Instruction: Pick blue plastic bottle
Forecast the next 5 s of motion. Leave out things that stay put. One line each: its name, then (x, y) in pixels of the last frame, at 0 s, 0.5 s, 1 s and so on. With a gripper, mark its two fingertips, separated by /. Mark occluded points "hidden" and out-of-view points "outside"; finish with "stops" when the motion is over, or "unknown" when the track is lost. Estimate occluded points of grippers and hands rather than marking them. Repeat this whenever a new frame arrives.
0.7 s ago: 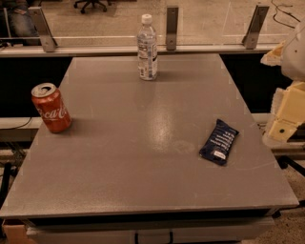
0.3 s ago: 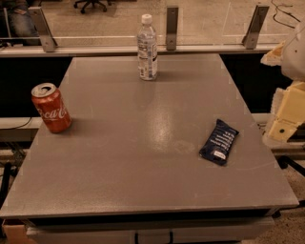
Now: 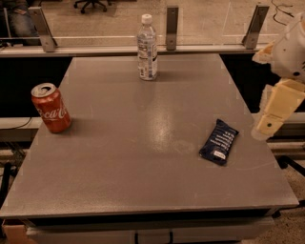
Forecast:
clear plastic water bottle: (147, 49) (147, 49) (147, 49) (147, 49) (147, 49) (147, 49) (147, 49) (147, 49) (147, 49) (149, 47) (150, 39)
robot gripper: (257, 136)/(254, 58) (241, 123)/(242, 53) (223, 111)/(230, 46) (204, 98)/(218, 38) (187, 85)/(208, 31) (169, 75)/(193, 31) (153, 70)/(174, 34) (141, 66)/(157, 38) (135, 59)/(146, 41) (137, 55)/(145, 41) (139, 49)/(146, 33)

